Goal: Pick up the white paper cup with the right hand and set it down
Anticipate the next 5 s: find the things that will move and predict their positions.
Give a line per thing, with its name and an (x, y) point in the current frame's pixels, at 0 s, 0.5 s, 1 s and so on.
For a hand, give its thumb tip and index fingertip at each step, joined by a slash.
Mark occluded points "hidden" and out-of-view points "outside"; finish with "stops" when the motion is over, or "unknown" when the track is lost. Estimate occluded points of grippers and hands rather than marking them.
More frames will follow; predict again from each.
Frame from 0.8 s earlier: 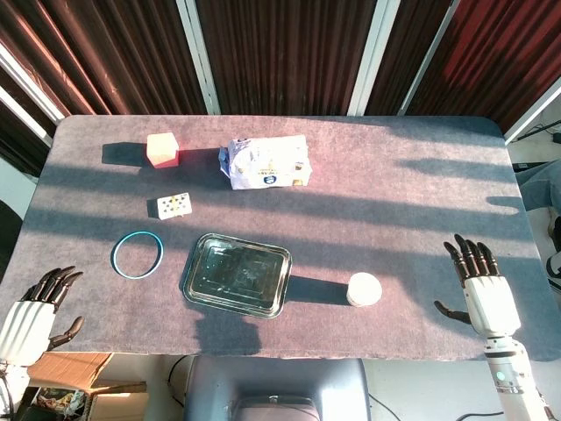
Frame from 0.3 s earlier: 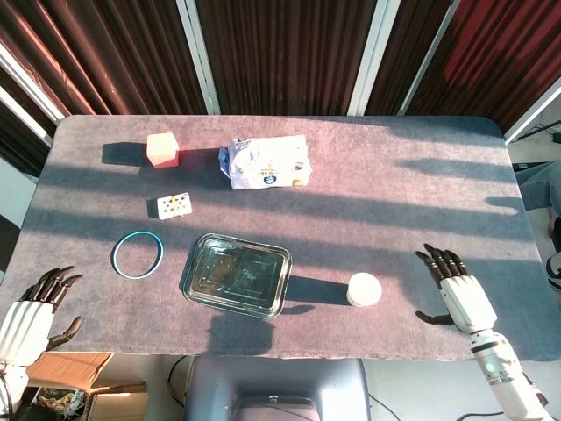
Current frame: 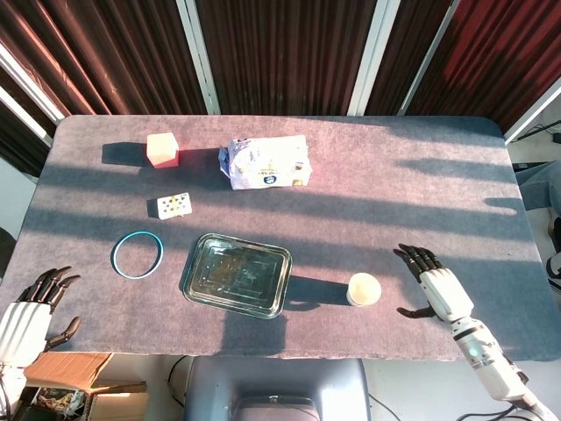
white paper cup: (363, 290) (363, 290) (372, 286) (384, 284) (391, 283) (387, 281) (387, 278) (392, 267) (393, 262) (387, 269) (387, 269)
right robot hand: (398, 310)/(394, 251) (369, 310)/(360, 268) (377, 302)/(368, 268) (387, 296)/(378, 266) (397, 296)/(380, 257) (402, 296)/(382, 256) (403, 289)/(388, 255) (409, 274)/(400, 244) (416, 260)/(403, 234) (407, 264)/(382, 234) (399, 275)/(381, 236)

